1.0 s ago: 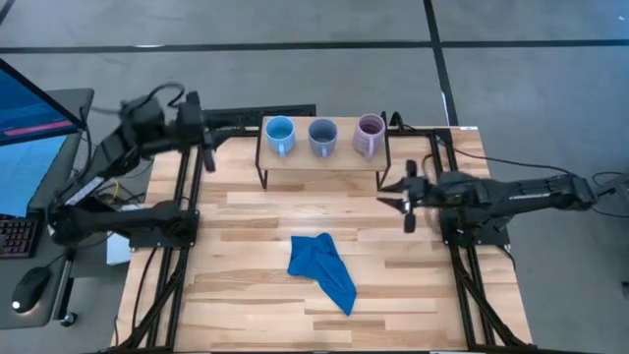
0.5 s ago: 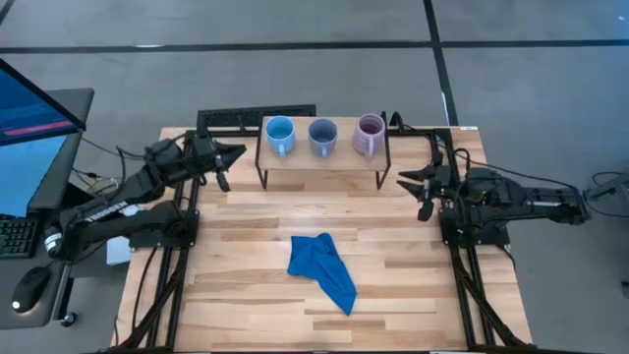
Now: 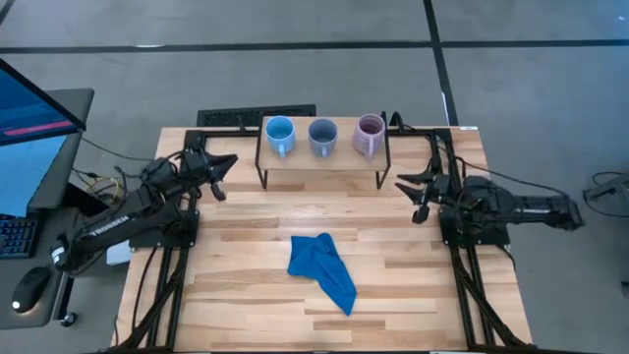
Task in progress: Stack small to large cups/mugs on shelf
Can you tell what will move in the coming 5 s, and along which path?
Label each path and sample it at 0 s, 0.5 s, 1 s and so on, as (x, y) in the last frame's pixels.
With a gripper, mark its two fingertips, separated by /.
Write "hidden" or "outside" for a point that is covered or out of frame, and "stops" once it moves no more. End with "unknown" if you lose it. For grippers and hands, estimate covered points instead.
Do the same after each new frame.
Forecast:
robot's left gripper: (237, 154)/(238, 156) (237, 163)/(238, 164) (238, 165)/(239, 166) (238, 166)/(239, 167) stops
robot's right gripper: (395, 184)/(397, 175) (397, 183)/(400, 176) (396, 182)/(399, 174) (404, 162)/(409, 156) (401, 166)/(405, 160) stops

